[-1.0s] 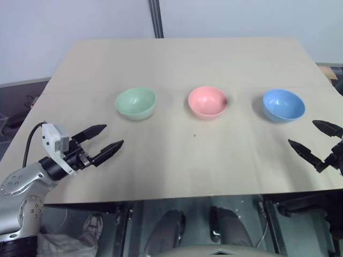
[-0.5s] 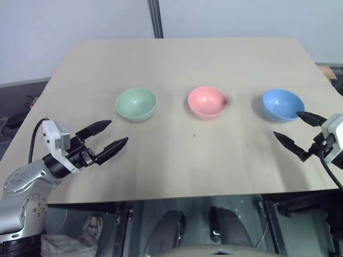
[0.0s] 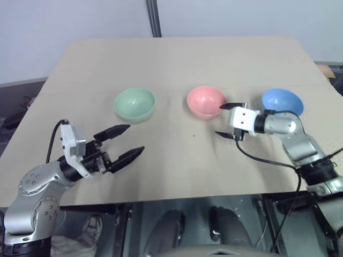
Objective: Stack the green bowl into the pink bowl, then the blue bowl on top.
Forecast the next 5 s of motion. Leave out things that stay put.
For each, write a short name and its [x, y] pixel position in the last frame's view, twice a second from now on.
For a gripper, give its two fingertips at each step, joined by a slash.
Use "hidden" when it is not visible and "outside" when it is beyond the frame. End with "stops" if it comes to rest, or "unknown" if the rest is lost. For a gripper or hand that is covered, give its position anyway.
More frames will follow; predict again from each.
pink bowl: [207, 103] [217, 99] [208, 110] [205, 122] [203, 122] [203, 122] [203, 122] [196, 123] stops
green bowl: [136, 104] [133, 105] [133, 105] [133, 105] [138, 103] [150, 98] [193, 114] [196, 119] [196, 119] [196, 119] [193, 119]
blue bowl: [283, 105] [281, 104] [281, 104] [281, 104] [281, 104] [281, 104] [279, 103] [273, 101] [273, 101] [254, 84] [191, 115]
left gripper: [130, 125]/[145, 147] [129, 128]/[141, 153] [128, 123]/[143, 143] [129, 113]/[144, 131] [138, 104]/[149, 118] [156, 103]/[163, 114] [199, 113]/[197, 129] [188, 92]/[192, 114] [169, 108]/[175, 132] [162, 105]/[173, 128] [158, 103]/[169, 124]
right gripper: [219, 107]/[215, 131] [213, 116]/[213, 119] [210, 126]/[212, 134] [216, 123]/[215, 142] [227, 108]/[217, 132] [242, 108]/[227, 130] [264, 112]/[244, 130] [285, 104]/[265, 120] [269, 105]/[259, 116] [245, 99]/[238, 104] [199, 111]/[194, 131]

